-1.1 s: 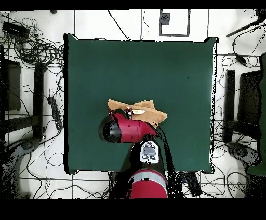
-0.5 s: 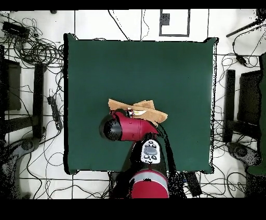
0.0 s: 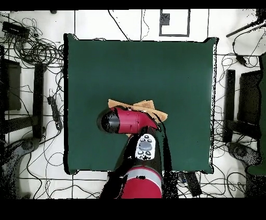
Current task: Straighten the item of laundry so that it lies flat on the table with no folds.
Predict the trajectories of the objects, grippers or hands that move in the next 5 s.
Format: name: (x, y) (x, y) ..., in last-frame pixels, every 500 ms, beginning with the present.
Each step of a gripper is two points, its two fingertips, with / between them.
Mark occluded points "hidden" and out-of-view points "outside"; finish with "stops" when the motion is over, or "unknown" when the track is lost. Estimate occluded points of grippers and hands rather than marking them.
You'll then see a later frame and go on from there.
robot gripper: (118, 112)/(132, 113) (117, 110)/(131, 110) (117, 109)/(131, 110) (119, 108)/(133, 109) (121, 108)/(135, 109) (123, 108)/(136, 109) (122, 107)/(135, 108) stops

